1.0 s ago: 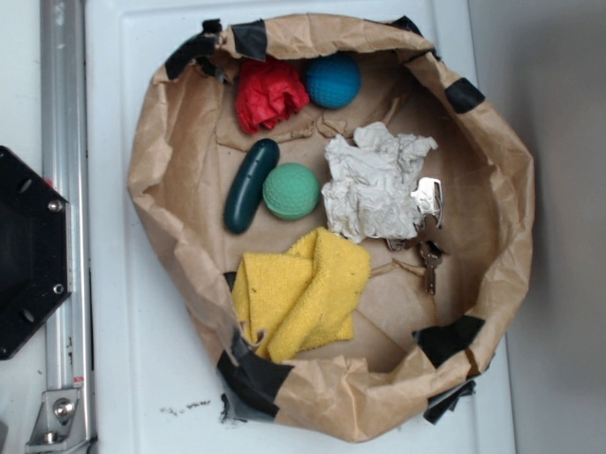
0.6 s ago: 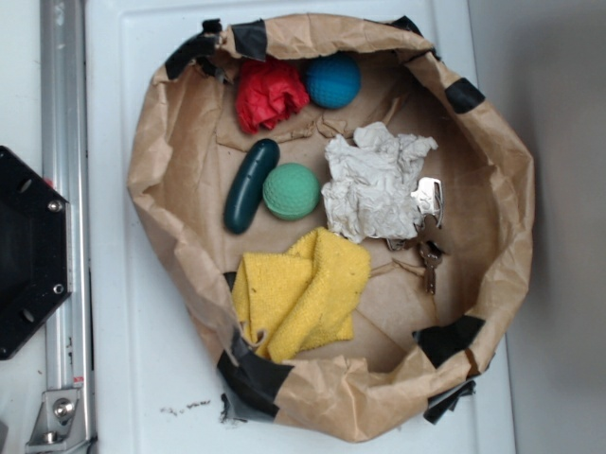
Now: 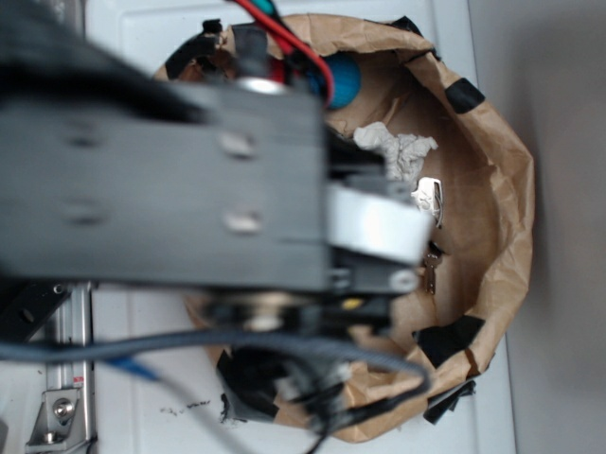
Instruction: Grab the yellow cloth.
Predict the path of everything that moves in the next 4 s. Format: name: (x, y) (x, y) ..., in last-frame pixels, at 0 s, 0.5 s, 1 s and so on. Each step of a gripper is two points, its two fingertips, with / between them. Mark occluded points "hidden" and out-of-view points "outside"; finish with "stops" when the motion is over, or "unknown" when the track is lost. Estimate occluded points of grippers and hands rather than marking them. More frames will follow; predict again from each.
yellow cloth: hidden (299, 294) (295, 296) (296, 297) (296, 297) (296, 298) (292, 302) (284, 293) (275, 263)
black robot gripper: (270, 284)/(275, 189) (308, 280)/(276, 203) (310, 288)/(276, 222) (282, 241)/(263, 167) (265, 218)/(251, 137) (307, 271)/(283, 192) (306, 303)/(278, 232) (294, 275)/(285, 254) (279, 248)/(275, 227)

